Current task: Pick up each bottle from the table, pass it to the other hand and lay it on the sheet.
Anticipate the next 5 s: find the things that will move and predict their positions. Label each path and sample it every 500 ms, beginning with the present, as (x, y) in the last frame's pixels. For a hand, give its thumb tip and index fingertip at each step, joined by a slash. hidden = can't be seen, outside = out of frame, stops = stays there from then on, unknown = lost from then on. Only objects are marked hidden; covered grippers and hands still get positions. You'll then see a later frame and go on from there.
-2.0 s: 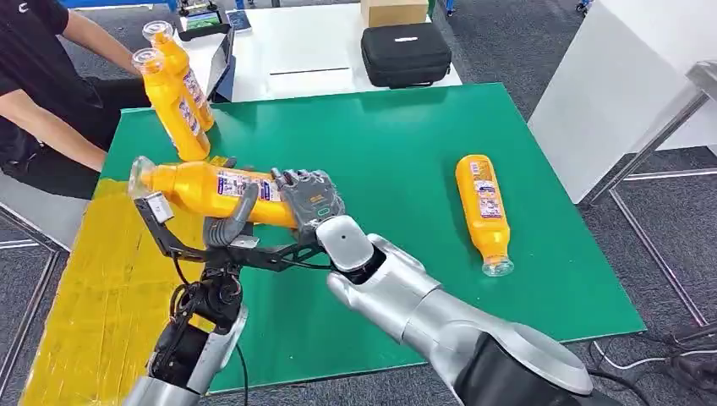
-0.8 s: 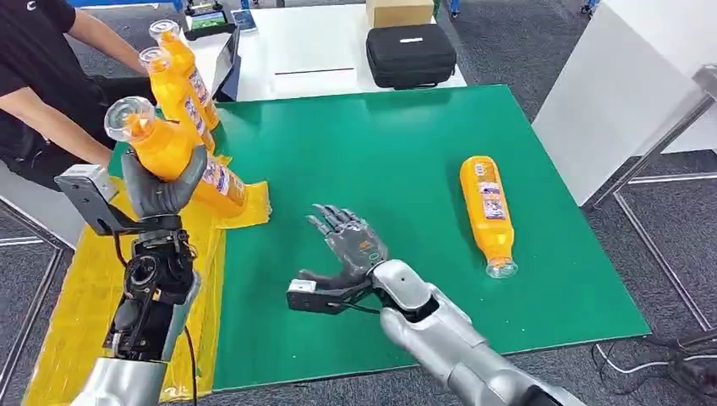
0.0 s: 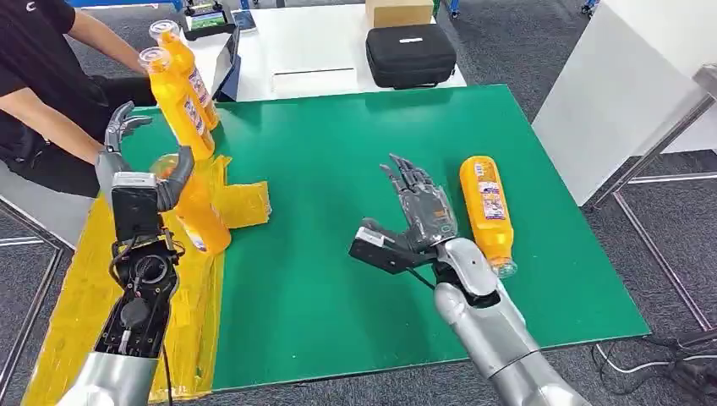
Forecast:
orange juice bottle: (196, 210) (234, 221) (273, 232) (296, 250) (296, 257) (297, 259) (298, 261) (299, 263) (273, 244) (230, 207) (189, 150)
left robot hand: (186, 147)/(131, 103) (180, 173)/(128, 123) (174, 200)/(126, 144) (157, 223)/(116, 160) (118, 236)/(78, 167) (103, 226)/(61, 152) (128, 198)/(88, 122) (155, 182)/(117, 105) (160, 183)/(122, 107) (157, 189)/(117, 112) (157, 190)/(119, 113)
right robot hand: (364, 222)/(380, 166) (407, 221)/(422, 163) (450, 219)/(465, 159) (499, 228)/(511, 163) (542, 212)/(556, 159) (561, 192)/(580, 145) (518, 182)/(546, 144) (474, 187)/(505, 146) (463, 188)/(492, 146) (460, 183)/(489, 148) (463, 197)/(493, 161)
human hand on the left: outside outside outside outside outside outside (105, 95)/(117, 108) (200, 182)/(207, 197) (237, 226)/(243, 247) (195, 201)/(206, 226) (165, 168)/(175, 188)

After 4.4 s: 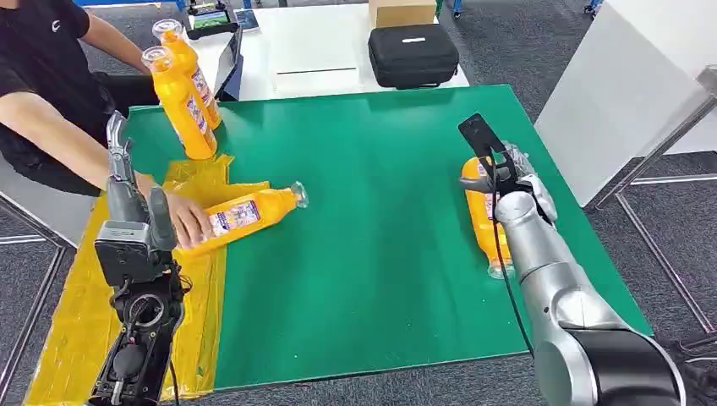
orange juice bottle: (239, 219) (198, 161) (156, 104) (115, 46) (109, 45) (106, 45) (107, 49) (108, 53) (112, 55) (115, 58) (118, 63)
orange juice bottle: (487, 214) (487, 214) (487, 214) (487, 214) (489, 211) (491, 208) (493, 207) (494, 206) (482, 213) (463, 217) (443, 218)
left robot hand: (157, 188)/(117, 112) (157, 190)/(118, 113) (158, 191)/(120, 114) (158, 192)/(122, 116) (169, 188)/(140, 109) (178, 185)/(152, 105) (181, 184)/(156, 106) (185, 184)/(160, 108) (191, 178)/(168, 101) (186, 179)/(162, 100) (180, 179)/(156, 101)
right robot hand: (459, 181)/(488, 146) (463, 194)/(492, 158) (466, 207)/(496, 170) (469, 221)/(500, 183) (488, 237)/(511, 196) (501, 248)/(519, 205) (500, 248)/(521, 208) (500, 248)/(522, 211) (497, 252)/(518, 220) (482, 253)/(504, 226) (464, 258)/(493, 229)
human hand on the left: (202, 207)/(212, 233) (171, 175)/(181, 195) (140, 142)/(150, 157) (110, 110)/(119, 119) (112, 140)/(119, 147) (113, 160)/(118, 166) stops
human hand on the right: outside outside outside (92, 54)/(119, 68) (88, 58)/(117, 68) (85, 62)/(115, 68) (86, 64)/(115, 72) (86, 67)/(115, 75) (90, 67)/(119, 76) (91, 69)/(121, 80) (94, 73)/(122, 84)

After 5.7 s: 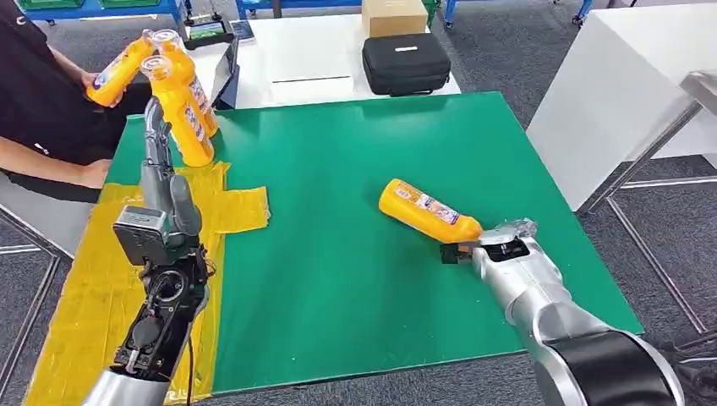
orange juice bottle: (121, 70) (121, 70) (125, 65) (125, 65) (125, 65) (125, 65) (125, 65) (115, 52) (104, 39) (78, 26) (63, 30)
left robot hand: (178, 175)/(154, 98) (171, 179)/(146, 101) (125, 210)/(90, 128) (120, 210)/(84, 123) (133, 187)/(101, 100) (143, 184)/(112, 99) (146, 184)/(114, 99) (145, 183)/(113, 98) (144, 183)/(112, 98) (151, 181)/(123, 97) (164, 178)/(139, 96)
right robot hand: (460, 258)/(496, 227) (443, 244)/(467, 215) (493, 139)/(502, 98) (517, 124)/(527, 60) (438, 169)/(462, 121) (432, 210)/(447, 156) (441, 227)/(455, 175) (442, 235)/(455, 185) (443, 244)/(456, 196) (441, 254)/(454, 208) (437, 257)/(451, 218)
human hand on the left: (108, 160)/(113, 167) (106, 158)/(112, 165) (110, 157)/(114, 166) (109, 153)/(113, 161) (110, 156)/(115, 164) (108, 155)/(115, 163) (108, 154)/(115, 163) (108, 154)/(115, 162) (108, 154)/(115, 162) (110, 149)/(116, 157) (113, 118)/(120, 125)
human hand on the right: (96, 76)/(124, 90) (96, 75)/(123, 89) (102, 70)/(128, 85) (100, 70)/(127, 85) (100, 68)/(127, 85) (100, 68)/(127, 85) (100, 68)/(127, 85) (95, 62)/(123, 75) (90, 56)/(119, 66) (68, 44)/(101, 45) (54, 50)/(90, 48)

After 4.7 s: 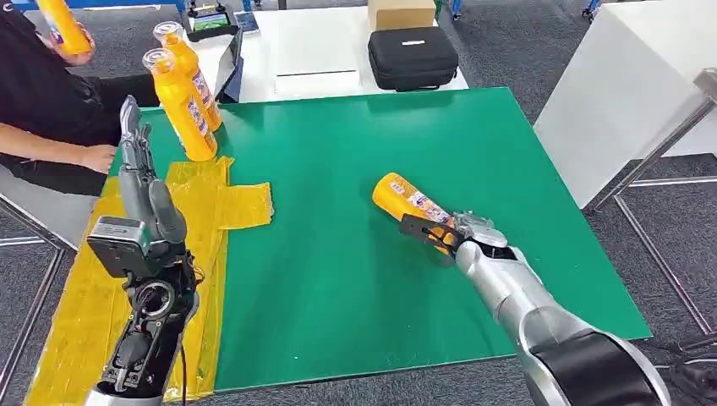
orange juice bottle: (63, 21) (64, 36) (56, 38) (48, 40) (58, 44) (67, 47) (82, 65) (108, 70) (130, 79) (133, 79) (136, 79)
orange juice bottle: (422, 215) (419, 216) (418, 216) (417, 215) (388, 205) (360, 195) (355, 189) (343, 181) (320, 184) (294, 196) (269, 207)
left robot hand: (157, 179)/(130, 96) (168, 177)/(146, 95) (169, 178)/(146, 95) (169, 178)/(146, 95) (173, 176)/(159, 110) (177, 173)/(173, 124) (208, 185)/(192, 152) (236, 204)/(211, 177) (250, 209)/(234, 182) (253, 206)/(241, 180) (256, 203)/(249, 177)
right robot hand: (439, 258)/(453, 214) (436, 257)/(450, 221) (436, 258)/(450, 221) (437, 259)/(449, 221) (410, 252)/(419, 210) (383, 244)/(389, 200) (381, 239)/(389, 192) (372, 230)/(377, 183) (353, 232)/(358, 183) (329, 244)/(333, 194) (306, 255)/(308, 204)
human hand on the left: (112, 146)/(117, 155) (114, 99)/(122, 105) (106, 99)/(114, 107) (99, 99)/(105, 109) (93, 87)/(99, 95) (87, 75)/(93, 82) (81, 69)/(100, 81) (101, 73)/(125, 91) (139, 97)/(146, 111) (129, 111)/(137, 122) (120, 124)/(127, 133)
human hand on the right: (54, 37)/(90, 34) (55, 58)/(90, 58) (51, 62)/(85, 59) (47, 65)/(81, 61) (53, 63)/(84, 61) (58, 62)/(87, 62) (67, 61)/(97, 70) (94, 77)/(115, 94) (117, 100)/(123, 127) (120, 104)/(121, 127) (122, 109)/(120, 127)

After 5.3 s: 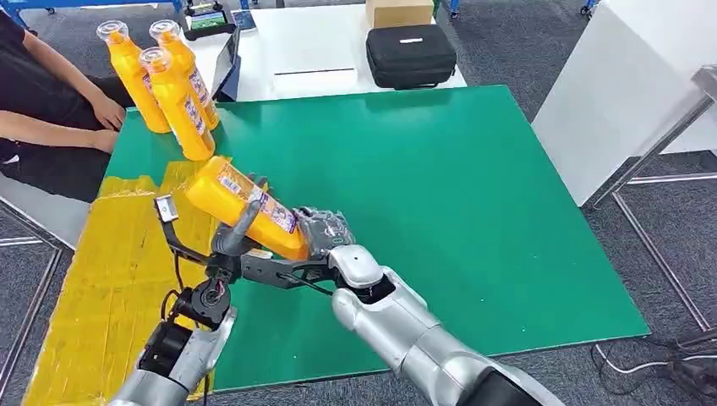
orange juice bottle: (253, 214) (247, 220) (241, 223) (228, 216) (203, 200) (178, 184) (162, 176) (220, 253) (220, 251) (207, 246) (203, 241)
left robot hand: (258, 202)/(253, 176) (251, 205)/(248, 180) (246, 207)/(242, 184) (234, 206)/(231, 178) (212, 208)/(210, 161) (190, 210)/(189, 144) (179, 212)/(179, 136) (249, 269)/(253, 228) (247, 267)/(251, 227) (237, 262)/(237, 211) (231, 262)/(231, 208)
right robot hand: (291, 262)/(294, 210) (283, 270)/(286, 219) (276, 274)/(280, 224) (299, 261)/(305, 210) (362, 233)/(372, 177) (424, 204)/(440, 144) (473, 179)/(492, 116) (468, 148)/(483, 86) (460, 155)/(470, 99) (448, 159)/(458, 104) (444, 162)/(453, 108)
human hand on the left: (114, 132)/(121, 139) (114, 132)/(120, 139) (113, 132)/(119, 139) (114, 131)/(119, 138) (115, 131)/(120, 137) (116, 130)/(121, 137) (117, 130)/(122, 137) (117, 131)/(121, 138) (119, 136)/(123, 142) (116, 110)/(124, 119) (108, 144)/(116, 155)

